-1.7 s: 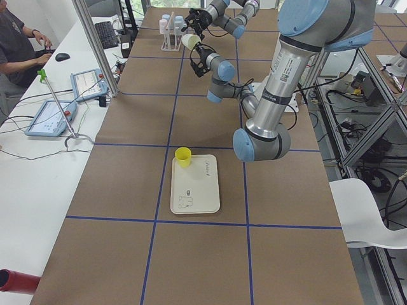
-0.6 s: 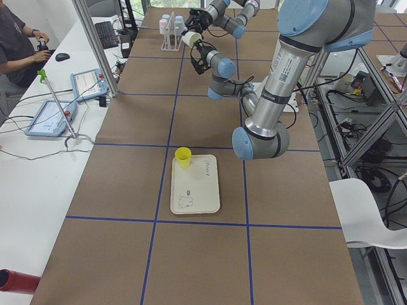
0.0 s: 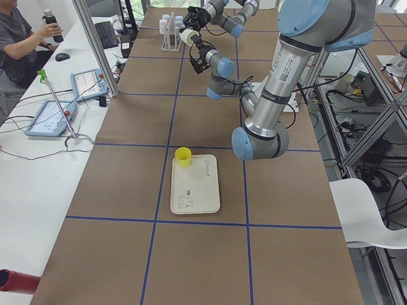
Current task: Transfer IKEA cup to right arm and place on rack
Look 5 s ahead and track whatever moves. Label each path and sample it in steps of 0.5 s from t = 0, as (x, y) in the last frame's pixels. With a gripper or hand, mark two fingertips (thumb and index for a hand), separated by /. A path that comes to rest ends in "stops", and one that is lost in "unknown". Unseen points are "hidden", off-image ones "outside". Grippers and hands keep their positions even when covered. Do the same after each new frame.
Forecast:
cream cup: (189, 37) (180, 36) (173, 33) (170, 25) (166, 19) (162, 13) (159, 14) (157, 15) (158, 18) (159, 21) (161, 26)
black water bottle: (53, 26) (84, 33) (105, 38) stops
hand on the left: (54, 24)/(59, 25) (83, 31)/(88, 33) (102, 36)/(108, 39) outside outside outside outside (41, 69)/(45, 72) (43, 65)/(47, 67) (39, 66)/(42, 67) (30, 71)/(32, 74)
robot's left gripper: (199, 51)/(192, 38) (195, 56)/(189, 41) (190, 66)/(187, 50) (190, 72)/(188, 55) (191, 76)/(189, 61) stops
robot's right gripper: (181, 34)/(185, 43) (171, 30)/(175, 38) (162, 26)/(166, 28) (161, 18)/(166, 16) (161, 12)/(167, 8) (154, 9)/(160, 5) (150, 13)/(156, 9) (151, 16)/(156, 12) (153, 19)/(158, 14) (154, 21)/(159, 16) (156, 23)/(161, 18)

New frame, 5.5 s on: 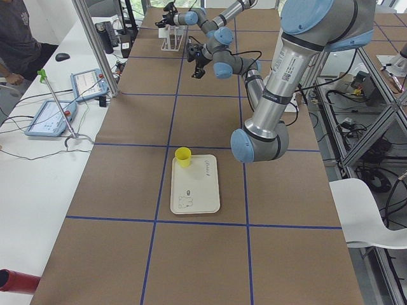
hand on the left: (21, 76)/(24, 79) (27, 71)/(30, 74) (34, 65)/(37, 69) (37, 63)/(41, 67) (38, 64)/(41, 68) stops
robot's left gripper: (193, 77)/(191, 61) (193, 76)/(191, 60) (189, 75)/(187, 60) (179, 84)/(179, 70) (173, 100)/(176, 87) (170, 127)/(176, 113) (174, 150)/(181, 136) (175, 162)/(181, 147) (176, 165)/(182, 150) (179, 165)/(184, 152) (181, 164)/(184, 157)
robot's right gripper: (156, 24)/(163, 17) (154, 21)/(160, 14) (152, 12)/(158, 5) (159, 9)/(164, 4) (168, 16)/(173, 15) (177, 21)/(183, 25) (181, 25)/(187, 30) (181, 27)/(187, 33) stops

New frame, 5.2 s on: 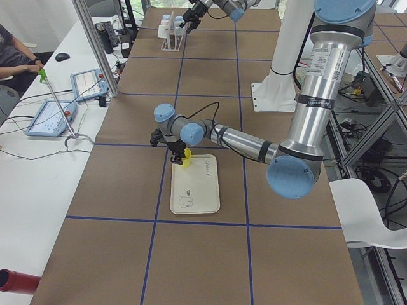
yellow cup: (183, 157) (179, 154) (174, 150) (161, 123) (160, 105) (159, 87) (163, 75) (169, 68) (175, 60) (180, 53) (183, 51)
robot's left gripper: (181, 164)/(184, 158) (182, 162)/(183, 160) (174, 156)/(174, 155) (162, 126)/(162, 126) (162, 107)/(162, 107) (164, 95)/(163, 95) (167, 83)/(167, 83) (175, 69)/(175, 69) (184, 63)/(184, 62) (187, 58)/(187, 58) (191, 57)/(190, 57)
robot's right gripper: (181, 29)/(187, 34) (181, 29)/(187, 34) (181, 29)/(187, 34) (181, 30)/(186, 36) (182, 35)/(188, 42) (184, 39)/(190, 49) (185, 38)/(192, 50) (183, 39)/(189, 51) (180, 40)/(187, 53) stops

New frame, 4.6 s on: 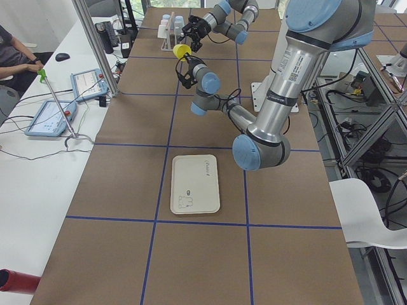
yellow cup: (182, 51) (184, 51) (186, 50) (187, 49) (187, 49) (187, 48) (185, 48) (183, 47) (178, 42) (173, 37) (174, 29)
robot's left gripper: (187, 58)/(187, 57) (191, 57)/(191, 56) (191, 56)/(191, 55) (192, 55)/(192, 54) (193, 54)/(193, 54) (193, 54)/(192, 53) (196, 59)/(189, 48) (196, 61)/(188, 48) (193, 72)/(188, 57) (190, 85)/(189, 69) (189, 92)/(189, 78)
robot's right gripper: (179, 42)/(186, 54) (179, 42)/(186, 54) (179, 42)/(186, 54) (179, 42)/(186, 54) (179, 42)/(186, 54) (179, 45)/(184, 54) (179, 44)/(184, 53) (175, 43)/(179, 51) (169, 44)/(173, 46) (167, 36)/(171, 33) (170, 29)/(174, 22)

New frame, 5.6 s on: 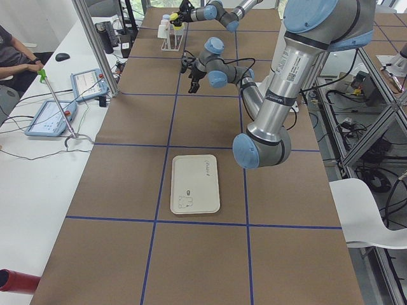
yellow cup: (176, 20) (174, 20) (173, 19) (173, 20) (173, 21) (174, 23) (175, 28) (176, 32) stops
robot's left gripper: (190, 92)/(190, 79) (190, 93)/(191, 79) (190, 93)/(191, 79) (191, 93)/(191, 79) (191, 93)/(191, 79) (191, 93)/(191, 80) (191, 93)/(191, 79) (191, 93)/(191, 79) (191, 93)/(191, 79) (188, 93)/(189, 80) (180, 96)/(184, 85)
robot's right gripper: (170, 22)/(174, 15) (168, 22)/(171, 15) (167, 21)/(170, 14) (167, 22)/(171, 15) (168, 23)/(171, 16) (169, 25)/(172, 18) (169, 27)/(172, 20) (170, 28)/(173, 20) (170, 28)/(173, 18) (169, 19)/(172, 9) (174, 1)/outside

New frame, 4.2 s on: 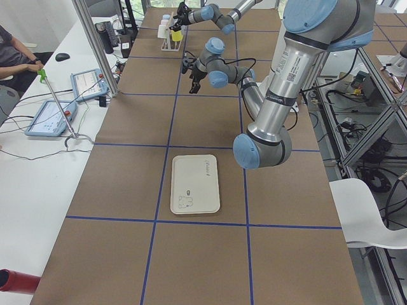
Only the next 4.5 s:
robot's left gripper: (190, 92)/(191, 79) (186, 94)/(188, 82) (175, 99)/(180, 88) (164, 112)/(172, 100) (161, 133)/(170, 117) (156, 149)/(164, 130) (155, 178)/(160, 157) (159, 206)/(166, 184) (160, 223)/(169, 202) (162, 228)/(170, 206)
robot's right gripper: (169, 26)/(173, 16) (170, 11)/(172, 2) outside outside outside outside (201, 0)/outside (205, 4)/outside (205, 5)/(205, 1) (203, 6)/(203, 2)

